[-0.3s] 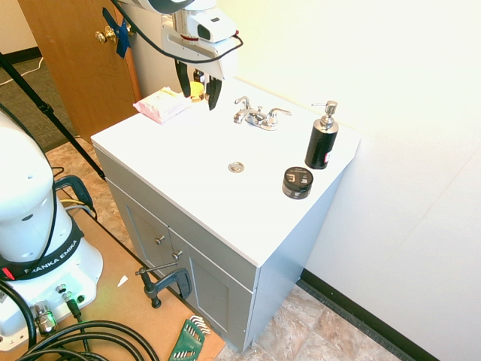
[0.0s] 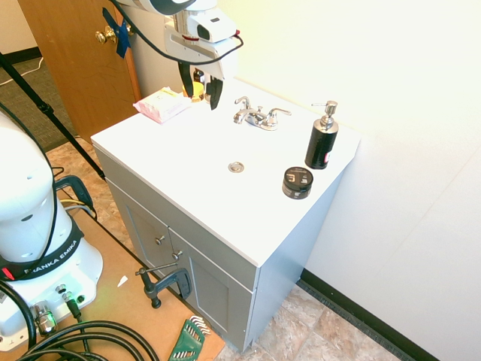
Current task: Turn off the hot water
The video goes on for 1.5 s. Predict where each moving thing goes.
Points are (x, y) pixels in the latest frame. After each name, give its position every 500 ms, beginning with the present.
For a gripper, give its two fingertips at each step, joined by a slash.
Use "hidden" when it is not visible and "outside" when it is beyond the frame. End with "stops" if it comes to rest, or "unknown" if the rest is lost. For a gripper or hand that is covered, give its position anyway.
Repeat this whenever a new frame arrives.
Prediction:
gripper: (215, 106)/(193, 92) (246, 97)/(229, 89) (255, 104)/(241, 96) (245, 107)/(231, 98)

